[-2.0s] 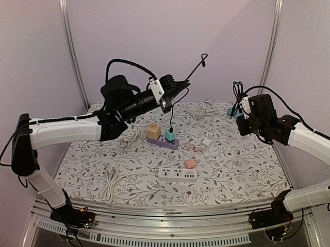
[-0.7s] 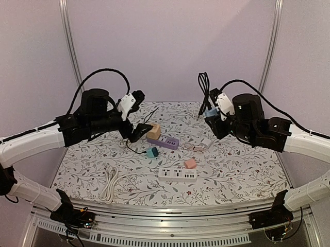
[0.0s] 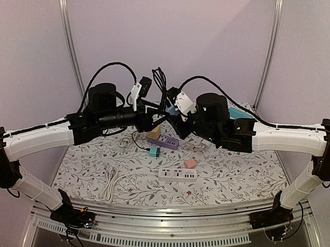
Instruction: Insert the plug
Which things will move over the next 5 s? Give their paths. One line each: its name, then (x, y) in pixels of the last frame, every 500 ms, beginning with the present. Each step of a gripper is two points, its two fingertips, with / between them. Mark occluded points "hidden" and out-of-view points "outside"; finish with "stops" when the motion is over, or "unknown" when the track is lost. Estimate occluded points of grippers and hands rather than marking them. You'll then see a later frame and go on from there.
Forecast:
blue charger with bundled cable: (173, 111) (170, 110) (166, 113) (158, 126) (169, 160) (169, 163) (167, 165) (165, 167) stops
robot's left gripper: (162, 108)/(169, 114) (159, 102)/(166, 107) (160, 110)/(165, 113) (154, 121)/(157, 124) (167, 155)/(167, 161) (169, 159)/(168, 165) (164, 163)/(163, 169) (164, 162)/(162, 168) (164, 165)/(162, 171) (162, 165)/(158, 178) (157, 146)/(152, 168)
robot's right gripper: (165, 118)/(174, 111) (160, 116)/(169, 109) (158, 121)/(167, 113) (157, 135)/(174, 112) (193, 149)/(204, 128) (192, 157)/(203, 139) (185, 161)/(196, 144) (176, 161)/(183, 148) (173, 162)/(180, 151) (176, 157)/(184, 144) (181, 150)/(191, 136)

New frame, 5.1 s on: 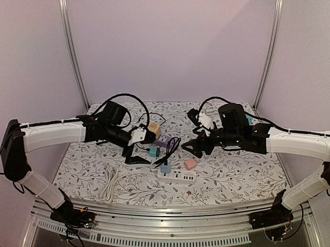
teal charger plug: (154, 152) (154, 152) (154, 152) (155, 152) (155, 148) (155, 139) hidden hidden hidden hidden (183, 59)
robot's left gripper: (155, 140)/(150, 163) (134, 134)/(135, 148) (146, 139)/(143, 152) (150, 147)/(146, 159) (153, 147)/(150, 158) (155, 149)/(153, 156) (164, 116)/(163, 126) (170, 118)/(170, 129) (171, 117)/(171, 128) (168, 110)/(169, 137) (142, 86)/(150, 103)
robot's right gripper: (182, 146)/(193, 132) (187, 136)/(201, 122) (191, 135)/(205, 120) (190, 138)/(205, 123) (190, 139)/(205, 124) (191, 138)/(206, 123) (195, 105)/(209, 102) (178, 119)/(188, 118) (170, 124)/(174, 124) (172, 121)/(176, 121) (179, 75)/(183, 73)

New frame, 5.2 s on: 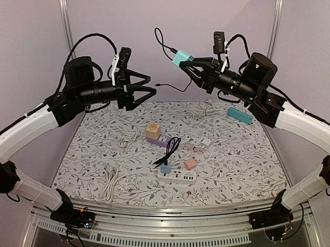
teal charger plug: (183, 59) (180, 60) (177, 63) (177, 65) (174, 78) (170, 103) (168, 117) (167, 120) (167, 123) (167, 123) (171, 118)
robot's left gripper: (150, 79)/(156, 91) (167, 65)/(172, 70) (172, 67)/(174, 72) (172, 69)/(171, 74) (171, 72)/(171, 75) (164, 107)/(164, 114) (165, 115)/(165, 122) (164, 117)/(164, 123) (163, 122)/(164, 128) (165, 121)/(165, 128) (164, 119)/(165, 126)
robot's right gripper: (180, 64)/(183, 62) (176, 67)/(178, 64) (176, 69)/(177, 65) (175, 73)/(176, 69) (174, 79)/(176, 71) (188, 110)/(194, 89) (172, 128)/(173, 111) (166, 120)/(168, 108) (166, 125)/(168, 112) (168, 126)/(170, 113) (168, 123)/(169, 117)

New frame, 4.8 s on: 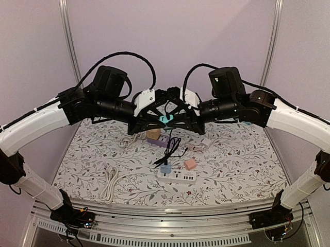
teal charger plug: (167, 121) (177, 113) (230, 82) (194, 146) (180, 162) (178, 166) (176, 166) (174, 164) (173, 168) stops
robot's left gripper: (164, 119)/(165, 126) (165, 109)/(167, 136) (160, 121)/(162, 148) (149, 150)/(153, 171) (158, 143)/(163, 162) (160, 152)/(164, 171) stops
robot's right gripper: (168, 123)/(169, 117) (175, 114)/(177, 109) (234, 76)/(238, 75) (193, 145)/(196, 143) (181, 162)/(182, 159) (178, 165)/(180, 161) (176, 167)/(177, 163) (173, 165)/(175, 161) (174, 169)/(175, 165) (174, 170)/(176, 166) (177, 174)/(180, 165)

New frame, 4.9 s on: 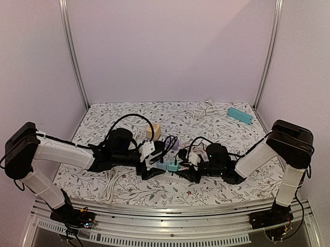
robot's left gripper: (160, 152)/(165, 172) (160, 149)/(165, 170) (148, 135)/(158, 158) (131, 147)/(144, 165) (122, 148)/(135, 163) stops
robot's right gripper: (176, 173)/(180, 165) (179, 172)/(183, 161) (187, 168)/(192, 158) (194, 171)/(200, 166) (190, 175)/(197, 173) (196, 175)/(201, 170) (178, 154)/(181, 144) (200, 159)/(214, 160) (201, 172)/(213, 168) (180, 162)/(185, 143) (174, 175)/(176, 163)

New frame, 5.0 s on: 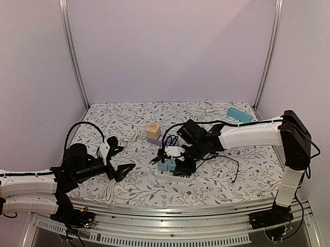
teal charger plug: (174, 167) (173, 167) (172, 167) (172, 167) (173, 168) (173, 168) (173, 168) (172, 168) hidden hidden (155, 163)
blue charger with bundled cable: (163, 166) (162, 166) (162, 166) (161, 166) (161, 166) (161, 166) (161, 166) (161, 165) (153, 163) (144, 162) (144, 162)
white power strip: (174, 174) (173, 174) (173, 174) (173, 174) (173, 174) (173, 175) (173, 175) (172, 175) (164, 172) (155, 170) (155, 170)
robot's right gripper: (174, 174)/(176, 164) (172, 172)/(174, 164) (174, 175)/(175, 167) (173, 178)/(176, 166) (169, 172)/(174, 155) (173, 169)/(176, 159) (172, 170)/(173, 166) (172, 171)/(173, 166) (162, 167)/(163, 163) (151, 177)/(155, 161) (160, 160)/(165, 137)

